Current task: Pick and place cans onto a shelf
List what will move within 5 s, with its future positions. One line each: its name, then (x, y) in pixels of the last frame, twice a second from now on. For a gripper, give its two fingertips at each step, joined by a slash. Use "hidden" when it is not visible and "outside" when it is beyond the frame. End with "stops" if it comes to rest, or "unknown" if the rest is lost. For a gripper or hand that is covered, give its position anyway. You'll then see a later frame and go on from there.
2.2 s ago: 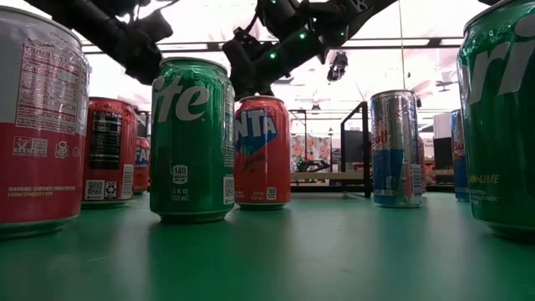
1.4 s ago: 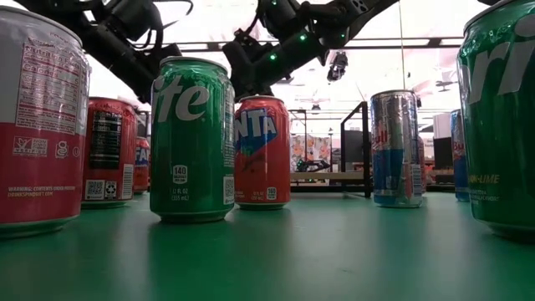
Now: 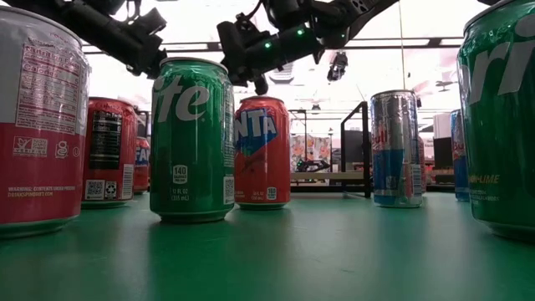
robot's left gripper: (187, 84)/(187, 84) (185, 96)/(185, 96) (187, 110)/(187, 110) (187, 116)/(188, 116) (192, 129)/(193, 129) (196, 128)/(196, 128) (199, 124)/(200, 125) (197, 96)/(198, 96) (175, 97)/(175, 97) (179, 102)/(179, 102) (182, 94)/(182, 94)
robot's right gripper: (207, 79)/(207, 79) (209, 84)/(209, 84) (209, 85)/(209, 85) (209, 85)/(209, 85) (209, 87)/(210, 87) (210, 88)/(210, 88) (210, 88)/(210, 88) (222, 113)/(222, 113) (258, 148)/(258, 148) (288, 164)/(288, 164) (308, 169)/(308, 169)

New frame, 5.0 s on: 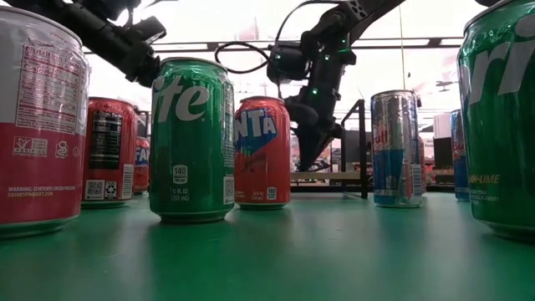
robot's left gripper: (182, 94)/(182, 94) (182, 89)/(183, 89) (181, 85)/(181, 85) (189, 104)/(189, 104) (178, 87)/(178, 87) (182, 98)/(182, 98) (185, 112)/(184, 113) (183, 122)/(183, 123) (185, 124)/(185, 125) (198, 76)/(197, 76) (191, 91)/(191, 91)
robot's right gripper: (308, 169)/(308, 169) (315, 174)/(315, 174) (315, 173)/(315, 173) (277, 155)/(277, 155) (218, 94)/(218, 94) (228, 104)/(228, 104) stops

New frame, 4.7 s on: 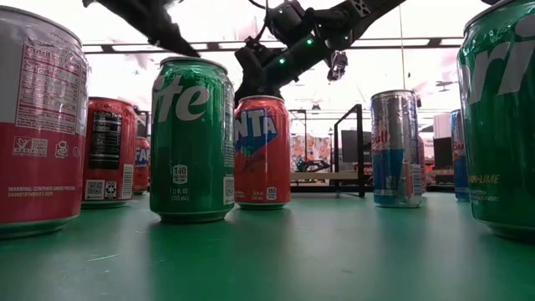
robot's left gripper: (198, 62)/(198, 62) (189, 107)/(189, 108) (189, 122)/(189, 123) (192, 123)/(192, 124) (195, 119)/(195, 121) (197, 98)/(197, 99) (193, 99)/(193, 98) (190, 119)/(190, 120) (192, 124)/(192, 124) (195, 129)/(195, 129) (205, 98)/(205, 98)

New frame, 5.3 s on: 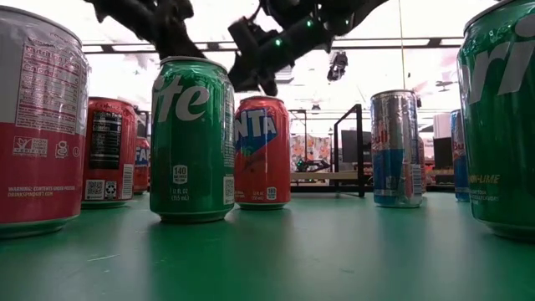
robot's left gripper: (208, 63)/(208, 62) (198, 37)/(197, 35) (200, 40)/(199, 38) (200, 37)/(200, 35) (201, 31)/(200, 29) (204, 18)/(203, 17) (201, 31)/(202, 30) (200, 33)/(200, 32) stops
robot's right gripper: (217, 88)/(217, 88) (230, 81)/(230, 81) (289, 95)/(289, 95) (309, 97)/(309, 97) (300, 99)/(302, 101) (324, 105)/(342, 115) (357, 97)/(377, 100) (372, 100)/(392, 102) (388, 114)/(410, 115) (390, 135)/(413, 135) (390, 154)/(412, 154)

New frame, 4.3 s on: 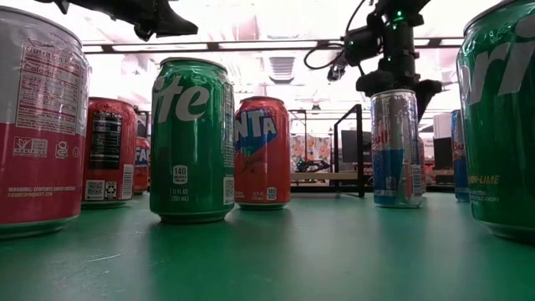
orange Fanta can: (410, 165) hidden hidden hidden (350, 66) (306, 79) (303, 118) (304, 131) (305, 138) (302, 141) (298, 141)
robot's right gripper: (390, 128)/(412, 129) (391, 148)/(414, 147) (389, 148)/(409, 147) (380, 93)/(400, 94) (336, 40)/(354, 48) (300, 65)/(314, 74) (302, 107)/(315, 112) (302, 120)/(312, 123) (303, 124)/(312, 127) (299, 126)/(310, 128) (290, 119)/(303, 123)

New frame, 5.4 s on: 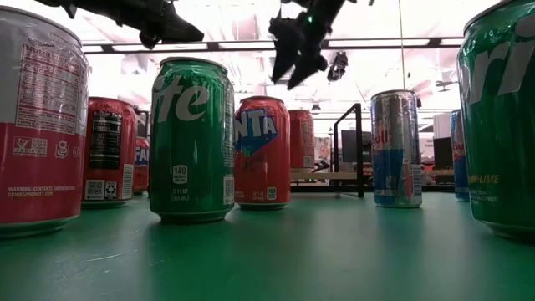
orange Fanta can: (298, 141) (298, 141) (297, 141) (296, 141) (294, 140) (292, 141) (290, 141) (289, 141) (282, 141) stops
robot's left gripper: (202, 38)/(202, 37) (205, 23)/(205, 21) (205, 23)/(205, 21) (205, 23)/(205, 21) (205, 23)/(205, 21) (205, 23)/(205, 21) (205, 23)/(205, 21) (205, 23)/(205, 21) (205, 23)/(205, 21) (205, 23)/(205, 21) (208, 27)/(207, 26)
robot's right gripper: (274, 80)/(286, 87) (290, 60)/(292, 63) (288, 96)/(288, 96) (288, 109)/(288, 109) (280, 114)/(281, 114) (280, 112)/(280, 112) (287, 103)/(287, 103) (302, 106)/(302, 106) (297, 116)/(297, 116) (309, 113)/(309, 113) (296, 117)/(296, 117)

